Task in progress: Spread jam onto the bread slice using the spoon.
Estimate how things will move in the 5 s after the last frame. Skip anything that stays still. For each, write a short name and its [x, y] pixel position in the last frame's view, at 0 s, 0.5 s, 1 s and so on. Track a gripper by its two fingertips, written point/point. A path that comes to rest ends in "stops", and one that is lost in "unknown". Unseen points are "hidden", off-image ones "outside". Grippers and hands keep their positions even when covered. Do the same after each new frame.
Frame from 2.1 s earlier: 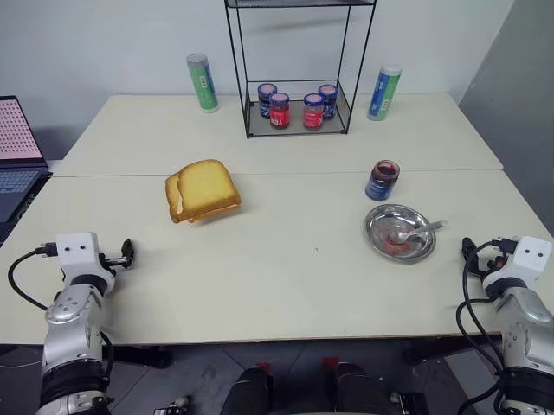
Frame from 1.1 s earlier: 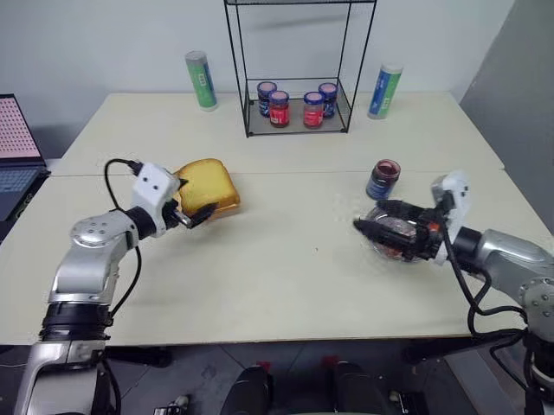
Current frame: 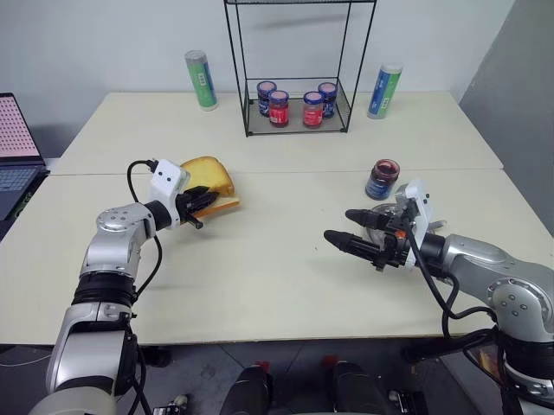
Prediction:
golden toast slice: [204, 180] [238, 191] [292, 231] [287, 232] stops
metal spoon: [415, 232] [415, 232] [415, 232] [415, 232] [415, 232] [411, 230] [407, 228] [404, 227] [405, 227] [405, 211] [404, 170]
left gripper: [218, 193]/[209, 188] [248, 205]/[243, 200] [295, 256]/[295, 247] [290, 260]/[285, 236] [299, 250]/[287, 208] [321, 245]/[308, 205] [339, 241]/[324, 202] [339, 241]/[324, 202] [338, 238]/[323, 200] [334, 232]/[318, 196] [334, 216]/[314, 182]
right gripper: [324, 233]/[345, 214] [326, 235]/[347, 214] [327, 239]/[349, 218] [346, 241]/[368, 224] [429, 220]/[435, 231] [430, 210]/[436, 229] [430, 204]/[436, 226] [427, 206]/[432, 221] [422, 207]/[424, 218] [426, 187]/[428, 199] [428, 139]/[431, 151]

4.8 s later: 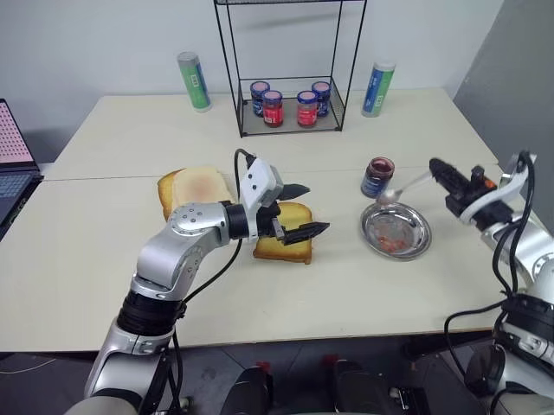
metal spoon: [404, 188] [403, 143] [400, 143] [396, 146] [393, 148] [391, 156] [391, 159] [393, 157] [395, 155] [397, 156] [404, 152]
left gripper: [330, 224]/[311, 189] [341, 203]/[318, 171] [342, 203]/[318, 171] [342, 203]/[318, 172] [340, 203]/[316, 172] [339, 205]/[314, 173] stops
right gripper: [430, 160]/[433, 171] [425, 107]/[428, 120] [418, 106]/[421, 120] [407, 110]/[410, 124] [399, 114]/[404, 129] [395, 122]/[400, 136] [399, 125]/[403, 139] [406, 125]/[409, 138] [414, 124]/[415, 136] [417, 129]/[419, 141] [431, 130]/[432, 141]

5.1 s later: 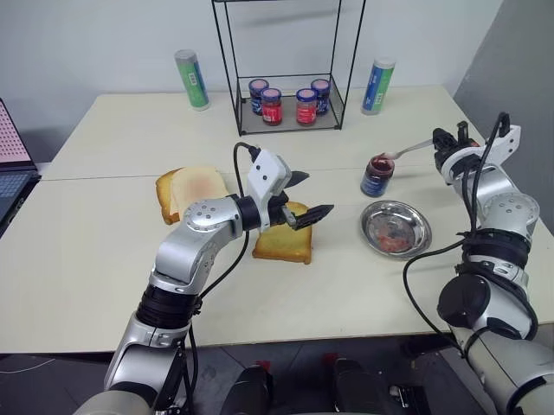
metal spoon: [405, 150] [402, 118] [345, 126] [297, 192] [285, 203] [283, 210] [286, 204] [282, 210] [283, 208] [287, 204] [291, 201]
left gripper: [334, 206]/[310, 175] [309, 212]/[287, 180] [271, 247]/[247, 216] [262, 266]/[235, 239] [262, 265]/[233, 239] [261, 259]/[230, 234] stops
right gripper: [435, 131]/[435, 141] [436, 98]/[435, 110] [379, 95]/[381, 112] [300, 152]/[307, 166] [276, 176]/[282, 172] [270, 190]/[276, 183] [274, 182]/[280, 176] [277, 181]/[283, 176] [282, 177]/[288, 176] [289, 174]/[294, 176] [297, 170]/[301, 176]

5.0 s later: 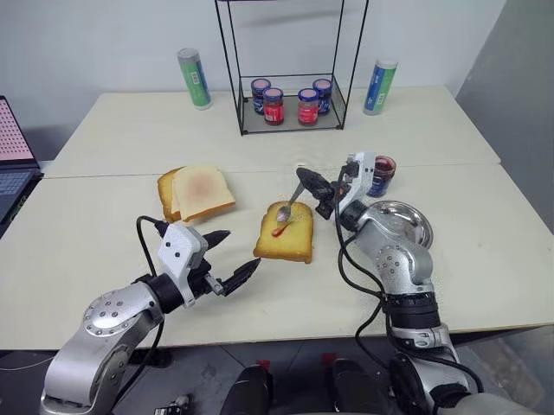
metal spoon: [291, 201] [286, 214] [282, 215] [285, 219] [312, 196] [343, 195] [403, 218] [415, 224] [418, 223] [416, 221] [413, 227]
left gripper: [261, 258]/[230, 232] [261, 261]/[231, 234] [261, 262]/[231, 235] [261, 263]/[231, 236] [266, 257]/[239, 227] [289, 251]/[268, 215] [328, 254]/[315, 217] [340, 252]/[327, 214] [335, 247]/[321, 210] [330, 246]/[314, 209] [324, 244]/[307, 207]
right gripper: [297, 170]/[301, 176] [296, 181]/[299, 190] [292, 183]/[296, 192] [297, 188]/[301, 197] [327, 164]/[331, 174] [361, 162]/[364, 174] [427, 194]/[427, 205] [436, 200]/[438, 215] [424, 199]/[445, 212] [407, 201]/[441, 201] [407, 218]/[442, 202]

